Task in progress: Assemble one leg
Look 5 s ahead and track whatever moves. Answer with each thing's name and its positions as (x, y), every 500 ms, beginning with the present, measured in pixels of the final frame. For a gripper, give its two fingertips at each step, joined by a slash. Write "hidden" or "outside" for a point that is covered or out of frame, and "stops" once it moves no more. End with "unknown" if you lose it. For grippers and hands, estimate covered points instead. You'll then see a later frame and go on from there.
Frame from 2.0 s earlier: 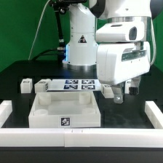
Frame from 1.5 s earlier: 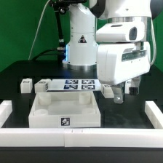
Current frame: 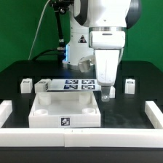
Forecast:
white square tabletop: (65, 109) (65, 109) (65, 109) (65, 109) (65, 109) (65, 109) (67, 110) (71, 110) (93, 112) (114, 115) (119, 116)
gripper: (106, 100)/(105, 94) (101, 98)/(95, 91) (99, 99)/(93, 92) (79, 98)/(76, 91) (69, 103)/(67, 95) (71, 103)/(70, 97) (71, 100)/(70, 100) (71, 100)/(70, 100) (90, 101)/(90, 100) (114, 105)/(114, 104) (121, 107)/(120, 106)

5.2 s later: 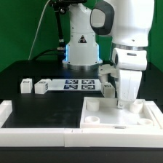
gripper: (121, 107)/(121, 106) (121, 110)/(120, 103) (122, 111)/(120, 102) (121, 94)/(122, 87) (122, 86)/(125, 80) (118, 85)/(132, 81) (118, 81)/(139, 80) (121, 79)/(143, 81) (122, 80)/(144, 81) (121, 81)/(142, 82) (115, 80)/(136, 81)

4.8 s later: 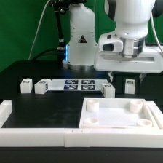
white table leg with tags: (130, 86) (130, 86) (130, 86) (130, 86) (129, 86) (126, 85) (125, 78) (126, 66) (128, 67) (133, 65) (137, 69)
gripper: (116, 81)/(137, 82) (117, 78)/(137, 80) (116, 81)/(137, 82) (117, 84)/(137, 86) (119, 84)/(135, 86) (122, 85)/(131, 86) (121, 76)/(130, 77) (122, 65)/(131, 65) (124, 66)/(134, 66) (128, 60)/(139, 60) (128, 63)/(140, 62)

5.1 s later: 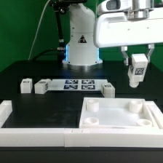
white table leg with tags: (138, 70) (139, 74) (141, 79) (144, 89) (147, 99) (148, 102) (147, 106) (147, 106) (147, 106) (147, 106) (146, 107)
gripper: (130, 64)/(142, 63) (133, 67)/(145, 65) (133, 70)/(146, 69) (138, 81)/(151, 80) (139, 92)/(152, 91) (141, 94)/(154, 93) (140, 99)/(153, 98) (139, 99)/(152, 98) (132, 100)/(159, 98) (129, 95)/(159, 93) (125, 95)/(157, 92)

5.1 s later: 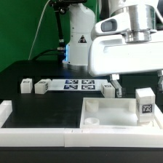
gripper: (126, 95)/(157, 92) (130, 97)/(160, 93) (125, 104)/(156, 99) (134, 102)/(149, 100) (137, 101)/(152, 101) (141, 100)/(154, 103) (147, 99)/(156, 104) (148, 98)/(159, 105) (139, 99)/outside (135, 102)/outside (138, 103)/outside

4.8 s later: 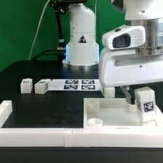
white table leg with tags: (146, 107) (150, 107) (149, 107) (149, 107) (149, 107) stops
gripper: (135, 103)/outside (142, 103)/(160, 101) (143, 102)/(157, 103) (144, 101)/(154, 105) (144, 100)/(155, 106) (139, 99)/outside (136, 102)/outside (137, 104)/(162, 101) (143, 103)/(157, 102) (142, 102)/(156, 104) (143, 101)/(152, 106)

